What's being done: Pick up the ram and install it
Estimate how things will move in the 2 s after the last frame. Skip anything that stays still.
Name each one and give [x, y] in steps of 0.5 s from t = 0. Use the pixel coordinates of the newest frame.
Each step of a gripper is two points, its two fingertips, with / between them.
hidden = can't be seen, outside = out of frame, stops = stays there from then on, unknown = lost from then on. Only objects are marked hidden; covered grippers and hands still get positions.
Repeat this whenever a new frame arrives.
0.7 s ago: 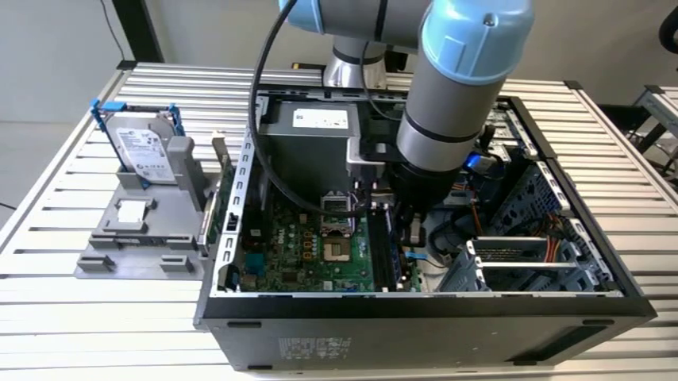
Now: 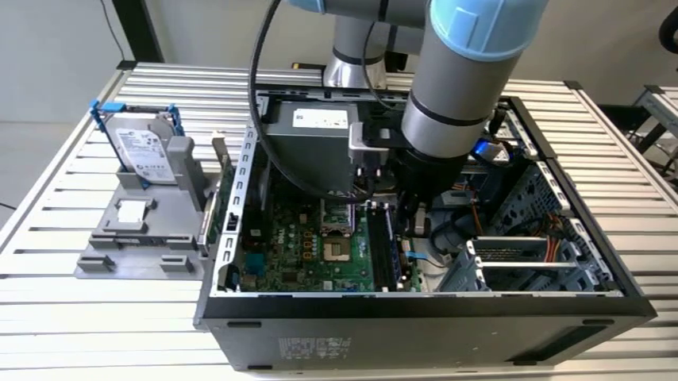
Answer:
gripper: [400, 231]/[400, 231] [404, 221]/[404, 221] [407, 211]/[407, 211] [410, 205]/[410, 205] [410, 205]/[410, 205]

